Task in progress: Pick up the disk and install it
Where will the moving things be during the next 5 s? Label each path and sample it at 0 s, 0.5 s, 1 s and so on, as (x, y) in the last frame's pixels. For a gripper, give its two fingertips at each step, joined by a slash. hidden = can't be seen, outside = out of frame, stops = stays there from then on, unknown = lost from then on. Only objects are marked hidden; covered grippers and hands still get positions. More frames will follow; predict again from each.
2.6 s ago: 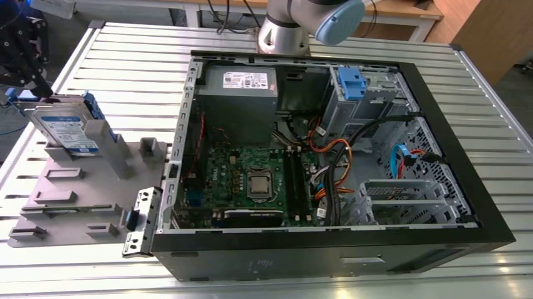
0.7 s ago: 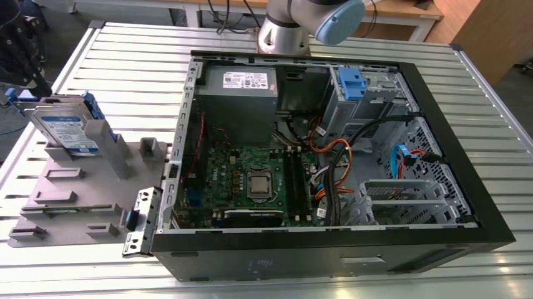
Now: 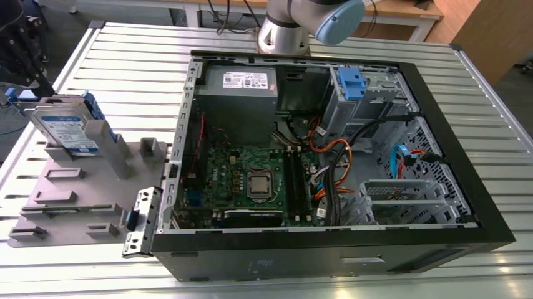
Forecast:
gripper: (50, 96)/(50, 97) (51, 96)/(50, 97) (51, 96)/(50, 97) (51, 96)/(50, 97) (53, 92)/(48, 101) (56, 87)/(44, 105) (56, 86)/(43, 106) (58, 89)/(46, 108) (61, 93)/(49, 113) (64, 97)/(52, 117) (66, 101)/(55, 120)

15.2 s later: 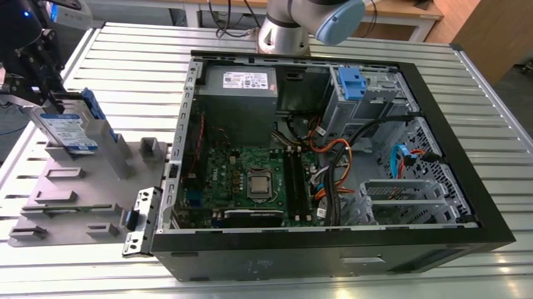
hard disk in blue caddy: (68, 123) (68, 121) (67, 120) (65, 118) (64, 115) (63, 113) (61, 110) (61, 109) (60, 109) stops
gripper: (66, 102)/(60, 113) (65, 101)/(59, 112) (64, 99)/(58, 110) (63, 98)/(57, 110) (62, 96)/(56, 108) (59, 93)/(53, 104) (56, 87)/(49, 99) (55, 85)/(48, 97) stops

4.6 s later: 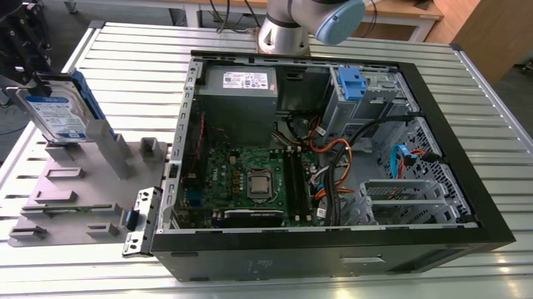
hard disk in blue caddy: (60, 108) (58, 104) (56, 101) (53, 97) (51, 95) (51, 94) (51, 94) (50, 92) (48, 90) (46, 87) (45, 84)
gripper: (54, 85)/(47, 96) (52, 82)/(45, 94) (49, 77)/(42, 89) (46, 72)/(38, 84) (43, 69)/(35, 80) (43, 68)/(35, 80) (43, 68)/(35, 80) (42, 67)/(34, 79) (39, 63)/(31, 75) (36, 59)/(28, 70) (33, 55)/(25, 66)

